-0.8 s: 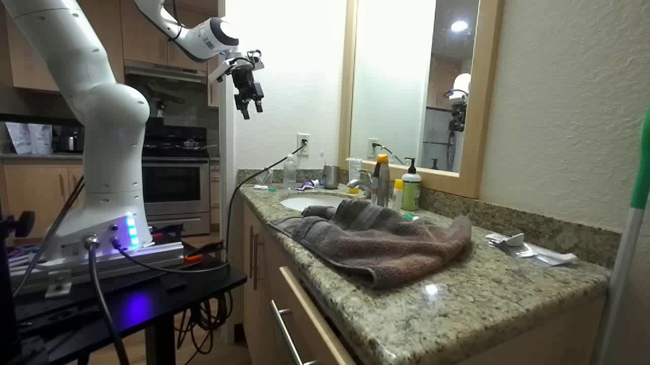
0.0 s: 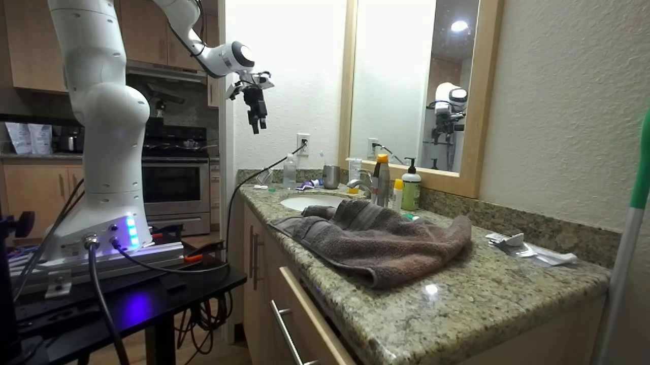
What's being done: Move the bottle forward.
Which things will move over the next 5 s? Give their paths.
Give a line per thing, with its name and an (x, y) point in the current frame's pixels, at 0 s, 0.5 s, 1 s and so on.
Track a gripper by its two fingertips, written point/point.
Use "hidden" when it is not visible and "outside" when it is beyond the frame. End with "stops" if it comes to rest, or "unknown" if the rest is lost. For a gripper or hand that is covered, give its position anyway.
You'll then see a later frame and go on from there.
gripper: (264, 128)/(257, 133) (268, 133)/(262, 136) (271, 140)/(267, 141) (269, 151)/(271, 149) (272, 153)/(277, 150) (280, 155)/(287, 153) (280, 160)/(289, 158) stops

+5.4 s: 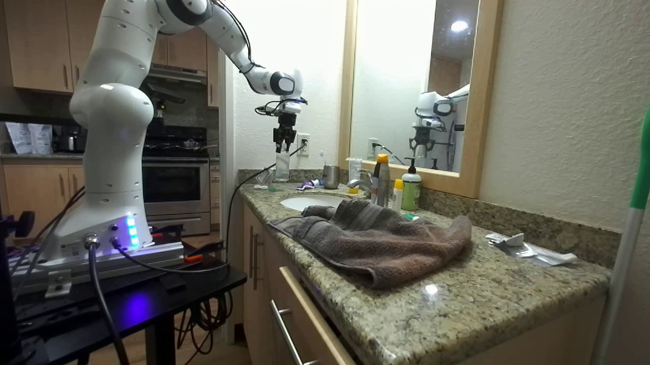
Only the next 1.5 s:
gripper: (279, 153)/(286, 152) (262, 154)/(270, 155) (252, 161)/(261, 162) (251, 162)/(264, 162)

